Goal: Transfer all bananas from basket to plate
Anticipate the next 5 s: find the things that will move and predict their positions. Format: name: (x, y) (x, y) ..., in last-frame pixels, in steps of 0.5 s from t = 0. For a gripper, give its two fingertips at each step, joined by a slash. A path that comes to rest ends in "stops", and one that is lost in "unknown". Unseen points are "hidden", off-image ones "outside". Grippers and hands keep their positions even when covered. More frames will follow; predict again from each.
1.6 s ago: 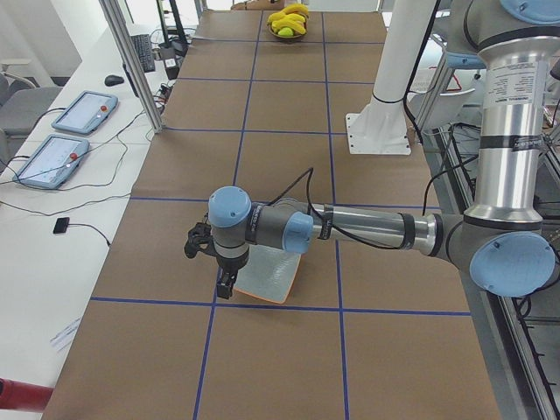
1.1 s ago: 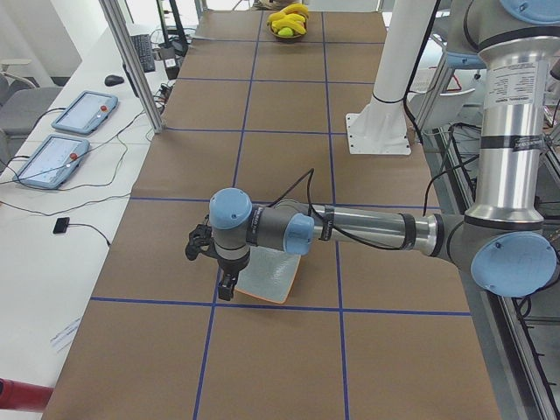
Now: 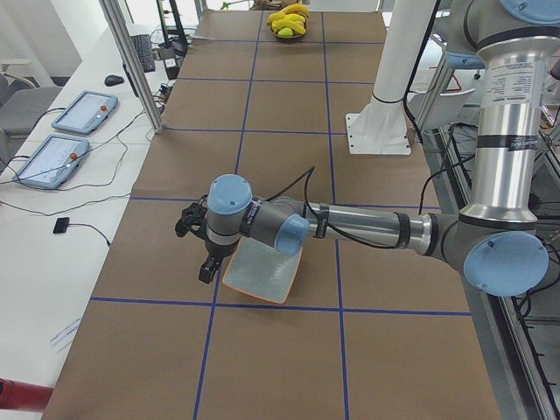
yellow banana: (290, 23) (290, 23) (290, 23) (290, 23) (290, 23) (288, 21) (275, 18) (256, 18) (240, 21) (239, 35) (238, 49)
robot's left gripper: (209, 278)/(226, 252) (209, 279)/(226, 253) (210, 281)/(226, 254) (210, 281)/(226, 254) (210, 281)/(226, 254) (210, 279)/(226, 253) (190, 254)/(210, 230) (186, 217)/(206, 196) (187, 177)/(205, 158) (206, 126)/(217, 106) (247, 90)/(259, 71)
robot's right gripper: (270, 2)/outside (279, 17)/(278, 10) (285, 25)/(285, 17) (286, 27)/(287, 20) (286, 28)/(286, 25) (285, 22)/(285, 18) (269, 19)/(270, 17) (247, 16)/(249, 14) (233, 20)/(235, 20) (223, 38)/(227, 38) (222, 51)/(226, 52)

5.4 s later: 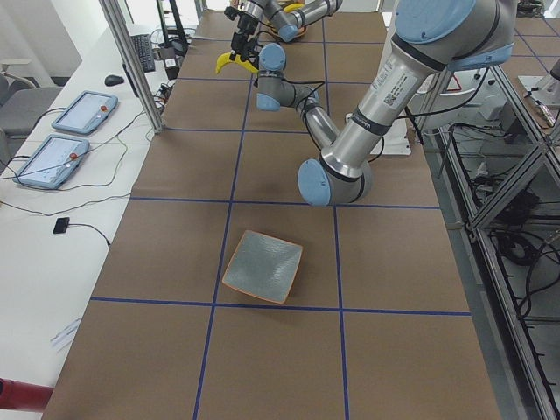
yellow banana: (236, 61) (243, 68) (247, 70) (250, 71) (252, 76) (253, 81) (252, 96) (245, 135) (238, 174) (238, 213) (243, 253)
robot's left gripper: (259, 81)/(271, 62) (260, 81)/(270, 61) (260, 82)/(269, 63) (265, 80)/(271, 68) (270, 78)/(274, 70) (270, 81)/(274, 73) (269, 99)/(272, 91) (264, 131)/(267, 122) (252, 175)/(256, 166) (245, 232)/(251, 224) (258, 266)/(264, 257)
robot's right gripper: (230, 61)/(233, 62) (242, 69)/(244, 71) (250, 70)/(252, 72) (251, 70)/(253, 72) (250, 69)/(252, 71) (247, 64)/(251, 68) (235, 52)/(240, 50) (231, 40)/(234, 33) (238, 23)/(239, 15) (245, 17)/(245, 8) (245, 16)/(245, 7)

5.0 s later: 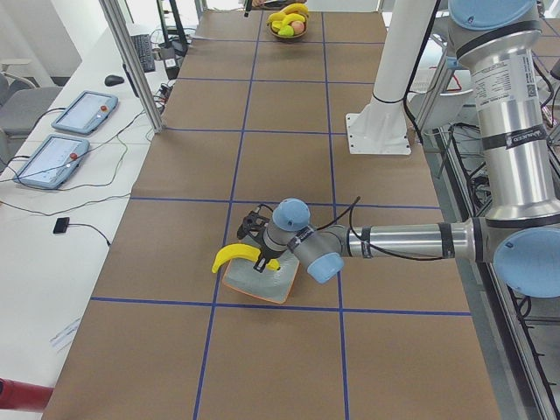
yellow banana: (243, 255) (253, 257) (262, 259) stops
robot's left gripper: (259, 267)/(265, 258) (268, 280)/(274, 271) (266, 285)/(276, 271) (259, 282)/(275, 262) (238, 255)/(256, 237) (228, 243)/(246, 224) stops
robot's right gripper: (245, 16)/(245, 7) (245, 17)/(245, 8) (245, 17)/(245, 8) (245, 17)/(245, 8) (250, 17)/(249, 8) (268, 13)/(264, 3) (286, 11)/(279, 3) (294, 16)/(286, 10) (294, 19)/(287, 13) (293, 19)/(288, 16) (290, 19)/(286, 16)

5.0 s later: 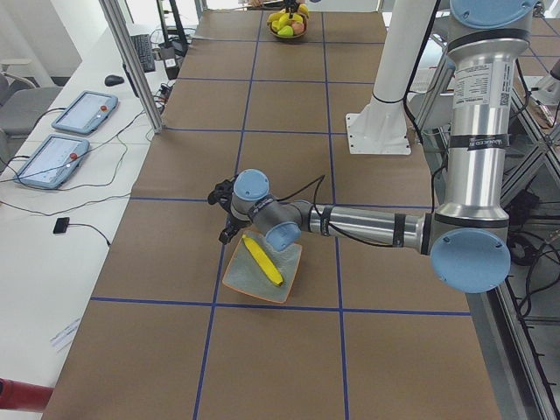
yellow banana: (290, 17) (277, 11) (263, 10) (247, 16) (238, 24) (235, 34) (236, 42) (240, 49) (244, 56) (248, 59) (249, 60)
robot's left gripper: (228, 239)/(246, 221) (228, 240)/(246, 222) (227, 239)/(245, 221) (217, 218)/(231, 198) (210, 166)/(220, 145) (228, 110)/(237, 89) (242, 82)/(250, 60) (253, 78)/(260, 56) (263, 79)/(270, 57) (266, 77)/(273, 56) (266, 76)/(273, 57)
robot's right gripper: (290, 18)/(286, 16) (278, 12)/(275, 9) (258, 5)/(255, 2) (239, 14)/(239, 11) (233, 23)/(234, 21) (231, 31)/(234, 30) (236, 47)/(239, 47) (245, 58)/(248, 59) (248, 57)/(250, 58) (251, 59)/(253, 60) (253, 60)/(255, 61)

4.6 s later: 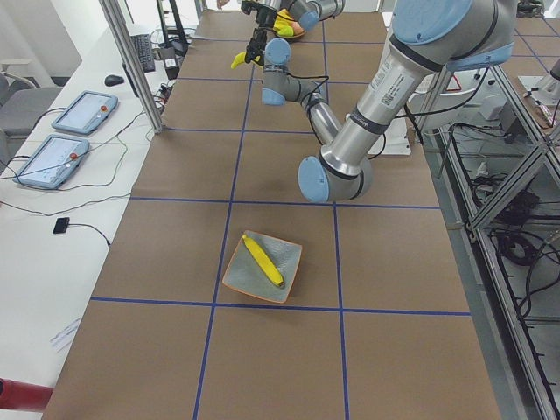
yellow banana: (248, 60) (250, 60) (251, 65) (253, 73) (256, 94) (254, 127) (249, 166) (245, 204) (249, 225) (257, 237) (266, 249)
robot's left gripper: (266, 77)/(273, 56) (267, 76)/(273, 57) (269, 71)/(272, 62) (270, 75)/(273, 66) (273, 94)/(276, 85) (262, 126)/(266, 117) (248, 178)/(255, 170) (246, 225)/(257, 222) (252, 250)/(262, 249) (269, 261)/(278, 257) (272, 261)/(282, 257)
robot's right gripper: (252, 60)/(254, 61) (254, 60)/(255, 61) (253, 59)/(254, 60) (247, 50)/(250, 53) (229, 49)/(232, 47) (226, 42)/(227, 35) (233, 30)/(233, 22) stops

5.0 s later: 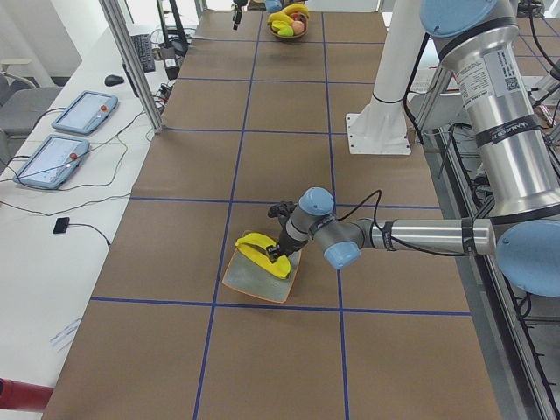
robot's left gripper: (272, 261)/(283, 257) (266, 264)/(289, 256) (249, 233)/(270, 222) (233, 208)/(254, 194) stops
robot's right gripper: (234, 29)/(233, 21) (234, 29)/(233, 21) (240, 23)/(239, 15) (259, 13)/(256, 5) (273, 11)/(271, 3) (275, 12)/(274, 5) (275, 14)/(275, 8) (275, 18)/(275, 12) (277, 19)/(277, 15) (275, 17)/(275, 14) (272, 5)/(271, 2)

